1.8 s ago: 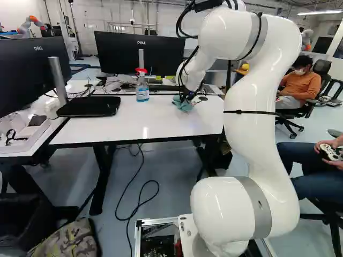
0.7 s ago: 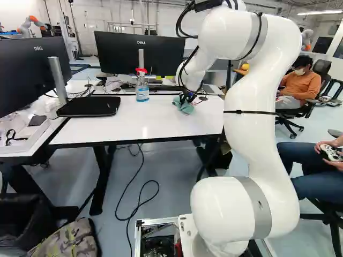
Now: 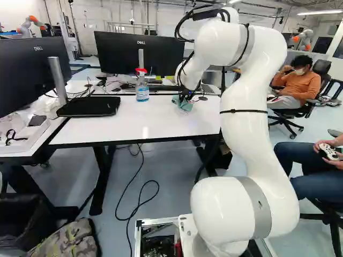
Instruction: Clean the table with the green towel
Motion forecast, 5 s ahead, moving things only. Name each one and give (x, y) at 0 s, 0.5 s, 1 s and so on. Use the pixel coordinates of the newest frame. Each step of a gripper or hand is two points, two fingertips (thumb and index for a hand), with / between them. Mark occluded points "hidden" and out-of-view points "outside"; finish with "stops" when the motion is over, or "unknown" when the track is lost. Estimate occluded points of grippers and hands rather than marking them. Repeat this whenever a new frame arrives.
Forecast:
green towel: (182, 103) (176, 103) (175, 105) (181, 105) (183, 104) (179, 102) (176, 102) (176, 102) stops
robot's right gripper: (181, 103)/(184, 103) (176, 103)/(179, 103) (175, 106)/(178, 106) (181, 106)/(184, 106) (183, 104)/(186, 104) (178, 103)/(181, 103) (175, 104)/(178, 104) (176, 102)/(179, 101) (177, 102)/(180, 102) (176, 101)/(180, 101) (174, 100)/(178, 100)

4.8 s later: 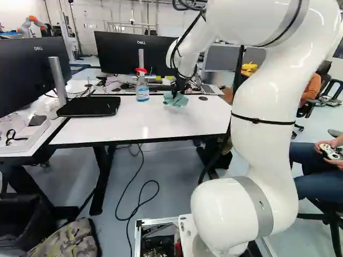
green towel: (176, 99) (178, 100) (180, 101) (182, 102) (183, 102) (184, 105) (184, 108) (184, 111) stops
robot's right gripper: (174, 100)/(178, 100) (175, 101)/(178, 101) (176, 102)/(180, 102) (183, 102)/(186, 102) (182, 102)/(186, 102) (182, 104)/(185, 104) (183, 107)/(187, 107) (183, 111)/(186, 111) stops

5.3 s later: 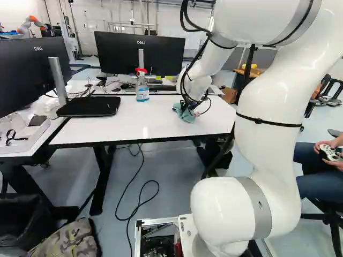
green towel: (183, 112) (181, 112) (178, 112) (177, 112) (183, 114) (186, 113) (181, 110) (176, 111) (177, 112) (178, 111) (179, 108)
robot's right gripper: (183, 113)/(187, 113) (183, 112)/(186, 112) (178, 110)/(182, 110) (176, 113)/(180, 112) (181, 115)/(185, 115) (186, 113)/(189, 113) (181, 110)/(184, 110) (174, 111)/(177, 110) (176, 113)/(180, 113) (177, 111)/(181, 111) (178, 107)/(181, 107)

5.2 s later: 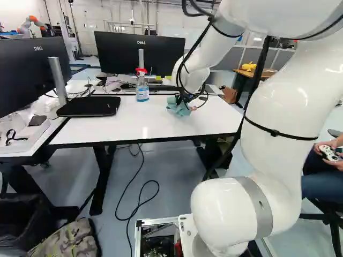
green towel: (179, 107) (179, 105) (175, 103) (168, 104) (161, 106) (153, 107) (151, 114) (152, 119) stops
human hand on the left: (332, 149)/(315, 152) (332, 149)/(315, 152) (332, 148)/(315, 151) (332, 148)/(315, 151) (332, 148)/(315, 151) (327, 147)/(314, 151) stops
robot's right gripper: (178, 106)/(182, 106) (178, 105)/(182, 104) (174, 103)/(178, 103) (167, 104)/(171, 104) (160, 107)/(164, 106) (151, 107)/(155, 107) (147, 108)/(155, 106) (141, 107)/(162, 103) (142, 107)/(163, 104) (145, 108)/(166, 105) (150, 109)/(171, 106)

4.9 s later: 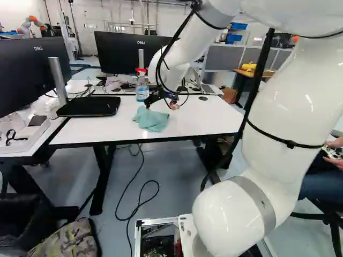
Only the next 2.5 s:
robot's right gripper: (149, 109)/(170, 106) (155, 110)/(176, 108) (163, 112)/(184, 111) (169, 114)/(191, 113) (173, 116)/(196, 116) (176, 117)/(199, 117)

